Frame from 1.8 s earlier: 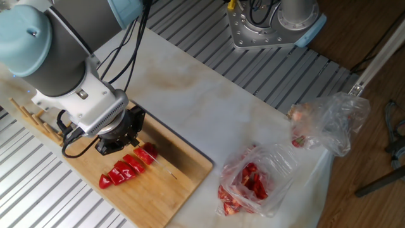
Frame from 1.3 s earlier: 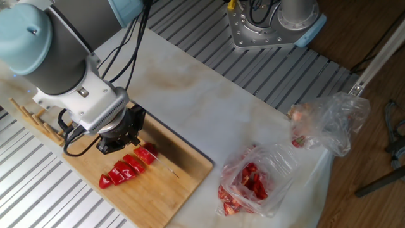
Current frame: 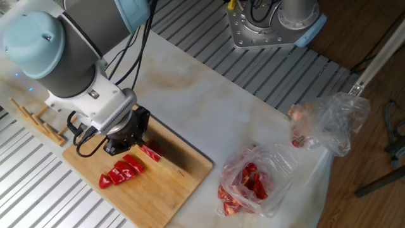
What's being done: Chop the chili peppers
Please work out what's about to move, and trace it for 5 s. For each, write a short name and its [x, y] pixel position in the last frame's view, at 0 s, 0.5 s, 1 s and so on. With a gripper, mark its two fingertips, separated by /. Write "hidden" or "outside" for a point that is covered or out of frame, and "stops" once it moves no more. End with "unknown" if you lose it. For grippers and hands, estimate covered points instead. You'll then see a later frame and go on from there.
steel cleaver knife: [146, 147] [144, 143] [143, 136] [143, 136] [144, 139] [145, 140] stops
gripper: [142, 142]/[142, 142] [140, 138]/[139, 139] [138, 128]/[138, 129] [139, 129]/[139, 129] [140, 133]/[140, 134] [142, 134]/[141, 134] stops

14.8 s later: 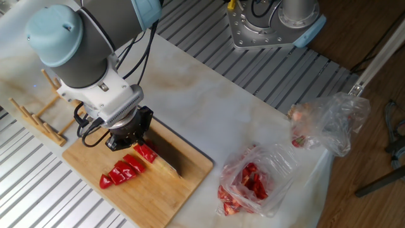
gripper: [144, 141]/[143, 142] [145, 143]/[144, 143] [144, 145]/[143, 145] [139, 142]/[139, 143] [137, 140]/[137, 141] [140, 143]/[139, 144] [141, 144]/[141, 144] [142, 146]/[141, 147] [140, 146]/[139, 146] [139, 146]/[139, 146] [135, 143]/[135, 144]

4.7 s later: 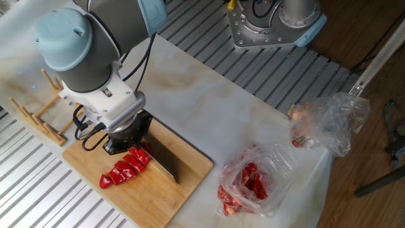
steel cleaver knife: [143, 151] [140, 148] [138, 145] [139, 146] [142, 148] [145, 150] [147, 153] [147, 153] [147, 148] [147, 143] [148, 137]
red chili stem end: [145, 149] [145, 149] [145, 148] [148, 145] [151, 141] [153, 138] stops
gripper: [137, 145]/[137, 145] [136, 143]/[135, 144] [133, 139]/[132, 139] [135, 139]/[135, 139] [139, 143]/[139, 143] [143, 147]/[143, 148] [144, 148]/[144, 149] [145, 148]/[145, 149] [146, 147]/[145, 148] [145, 141]/[145, 141] [144, 129]/[143, 129]

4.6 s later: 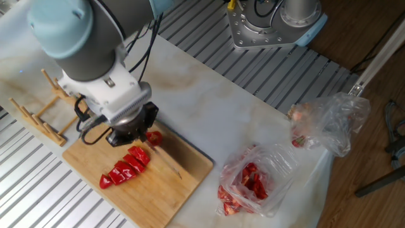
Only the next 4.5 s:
steel cleaver knife: [147, 143] [148, 136] [149, 129] [148, 125] [140, 124] [132, 122] [121, 118] [110, 113] [108, 116] [106, 118]
gripper: [145, 137]/[144, 138] [144, 127]/[143, 127] [145, 120]/[145, 121] [148, 118]/[147, 119] [144, 118]/[144, 119] [132, 118]/[132, 118] [113, 113]/[113, 113] [114, 104]/[113, 104] [115, 107]/[115, 107] [113, 111]/[112, 111]

